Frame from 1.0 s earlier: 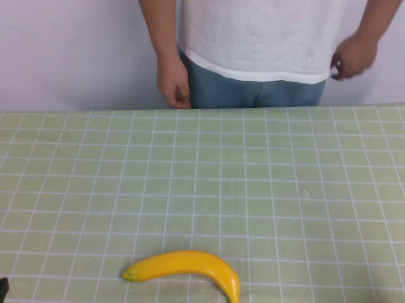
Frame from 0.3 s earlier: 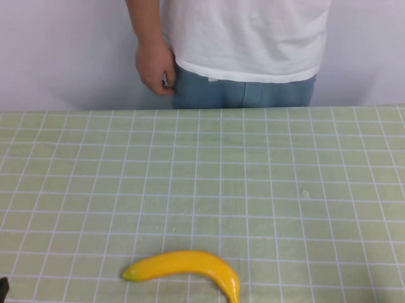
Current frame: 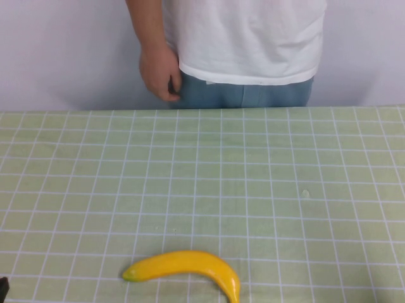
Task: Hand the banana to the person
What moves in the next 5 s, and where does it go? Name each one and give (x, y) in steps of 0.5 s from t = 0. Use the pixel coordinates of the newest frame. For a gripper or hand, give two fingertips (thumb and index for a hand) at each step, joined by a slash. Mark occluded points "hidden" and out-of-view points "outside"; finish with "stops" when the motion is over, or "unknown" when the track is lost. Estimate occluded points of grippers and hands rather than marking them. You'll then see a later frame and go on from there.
yellow banana: (187, 266) (187, 266) (187, 266) (187, 266) (187, 266) (187, 266) (187, 266) (193, 257) (206, 148) (218, 80) (207, 113)
human hand on the left: (177, 90)/(178, 98) (182, 90)/(183, 98) (203, 96)/(204, 104) (226, 97)/(221, 108) (223, 94)/(221, 106) (205, 99)/(204, 108) (194, 97)/(195, 106) (204, 90)/(208, 98) (151, 131)/(191, 185) (151, 129)/(188, 179) (149, 141)/(192, 114)
human hand on the right: outside outside outside (376, 88)/(370, 97) (380, 90)/(381, 95) (339, 83)/(338, 90) (330, 70)/(333, 77) (322, 75)/(326, 83) (332, 72)/(337, 80) (335, 68)/(336, 78) (335, 69)/(336, 78)
robot's left gripper: outside outside outside outside (65, 173)/(66, 173) (118, 225)/(130, 242) (147, 241)/(159, 267) (149, 266)/(157, 280) (153, 174)/(165, 189) (157, 108)/(172, 120) (160, 137)/(176, 151)

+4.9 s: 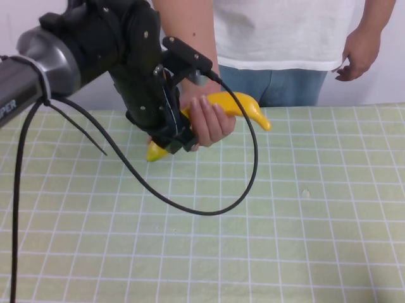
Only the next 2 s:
human hand on the left: (149, 141)/(192, 114) (150, 141)/(192, 119) (141, 134)/(186, 115) (138, 132)/(183, 112) (140, 131)/(186, 110)
robot's left gripper: (162, 138)/(174, 150) (144, 104)/(166, 121) (62, 163)/(62, 163) (19, 292)/(19, 292) outside

